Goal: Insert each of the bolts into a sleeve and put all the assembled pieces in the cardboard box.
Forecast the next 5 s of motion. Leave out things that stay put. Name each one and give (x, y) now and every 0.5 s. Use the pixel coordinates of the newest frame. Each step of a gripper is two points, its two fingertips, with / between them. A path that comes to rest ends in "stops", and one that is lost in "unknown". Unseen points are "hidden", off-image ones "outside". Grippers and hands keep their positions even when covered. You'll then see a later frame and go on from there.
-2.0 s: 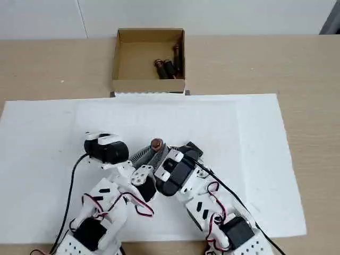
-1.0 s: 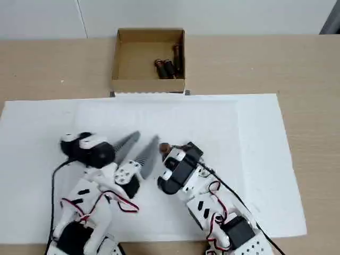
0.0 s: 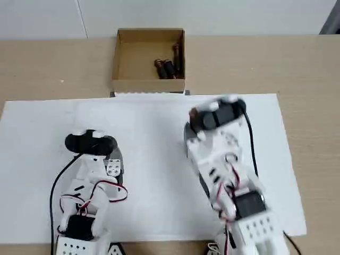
copper bolt: (194, 123) (184, 91) hidden hidden (154, 66) stops
black sleeve: (194, 124) (184, 93) hidden hidden (151, 67) stops
right gripper: (186, 125)/(199, 121) (168, 82)/(180, 77) (154, 62)/(166, 54) (150, 68)/(165, 53) (150, 68)/(168, 54) (161, 73)/(175, 63) (171, 85)/(184, 78) (175, 116)/(190, 107) (180, 147)/(195, 136) (183, 151)/(195, 141) (188, 152)/(198, 144)

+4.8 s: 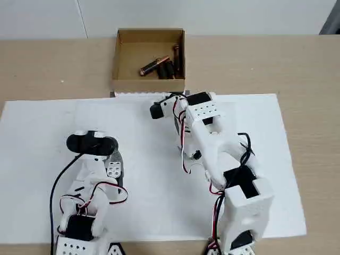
left gripper: (110, 141)/(115, 142) (104, 137)/(110, 138) (88, 135)/(94, 135) (76, 139)/(83, 135) (79, 146)/(93, 137) (86, 151)/(105, 141) (90, 153)/(111, 143) (88, 153)/(105, 145) (88, 154)/(101, 149) (88, 153)/(103, 147) (88, 152)/(105, 146)
right gripper: (185, 154)/(195, 145) (192, 149)/(202, 143) (214, 155)/(225, 152) (240, 162)/(251, 161) (249, 161)/(260, 161) stops

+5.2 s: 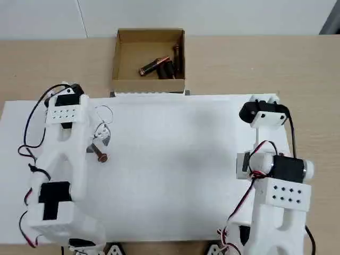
copper bolt: (95, 147) (95, 148) (96, 146) (101, 133) (101, 134) (103, 139) (104, 141) (104, 141) (104, 141) hidden hidden
left gripper: (88, 152)/(106, 146) (89, 155)/(104, 150) (93, 154)/(103, 149) (102, 140)/(107, 132) (103, 139)/(109, 129) (98, 135)/(115, 127) (100, 135)/(116, 133) (106, 138)/(112, 144) (111, 135)/(112, 147) (115, 126)/(117, 136) (119, 116)/(122, 125)
right gripper: (248, 160)/(259, 160) (248, 160)/(259, 160) (248, 160)/(259, 160) (248, 160)/(259, 160) (248, 160)/(259, 160) (248, 160)/(259, 160) (245, 160)/(256, 159) (240, 159)/(251, 158) (237, 158)/(248, 157) stops

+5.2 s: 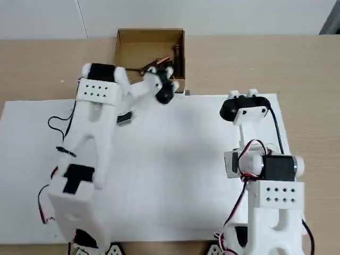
copper bolt: hidden hidden (148, 105) (146, 110) (143, 116) (144, 120) (149, 123) (155, 133) (164, 146) (164, 145) (162, 142)
black sleeve: hidden hidden (237, 150) hidden hidden hidden (166, 148) (166, 149) hidden hidden (166, 149)
left gripper: (121, 112)/(124, 120) (132, 108)/(138, 113) (143, 105)/(152, 106) (143, 107)/(152, 108) (140, 112)/(149, 112) (137, 113)/(146, 110) (139, 115)/(148, 110) (145, 125)/(154, 121) (158, 139)/(167, 139) (157, 138)/(168, 142) (152, 133)/(168, 143)
right gripper: (236, 158)/(248, 157) (234, 153)/(246, 152) (232, 148)/(244, 147) (211, 146)/(222, 144) (185, 146)/(196, 141) (171, 150)/(181, 143) (160, 151)/(170, 143) stops

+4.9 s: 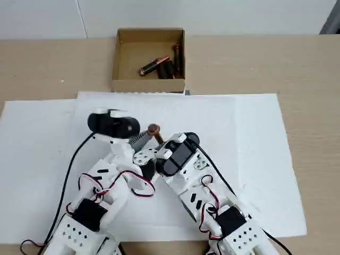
copper bolt: (160, 140) (167, 151) (173, 148) (180, 142) (190, 123) hidden hidden hidden hidden hidden (144, 45)
black sleeve: (166, 149) (166, 150) (172, 148) (180, 143) (190, 125) hidden hidden hidden hidden hidden (147, 44)
left gripper: (151, 131)/(167, 142) (156, 140)/(168, 147) (137, 128)/(147, 132) (122, 122)/(128, 122) (118, 140)/(123, 140) (116, 147)/(121, 147) stops
right gripper: (160, 151)/(170, 144) (160, 151)/(170, 144) (166, 150)/(176, 143) (173, 145)/(184, 139) (182, 126)/(195, 122) (179, 106)/(192, 102) (166, 84)/(178, 80) (154, 63)/(165, 57) (151, 53)/(163, 46) (154, 50)/(169, 41) (160, 47)/(177, 37)

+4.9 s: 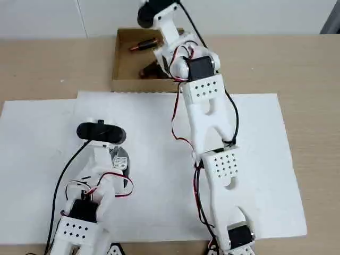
right gripper: (156, 48)/(173, 37) (179, 44)/(194, 35) (226, 25)/(235, 21) (231, 64)/(239, 61) (237, 103)/(244, 100) (242, 142)/(249, 140) (232, 152)/(237, 151) (228, 153)/(234, 151) (228, 154)/(234, 153) stops

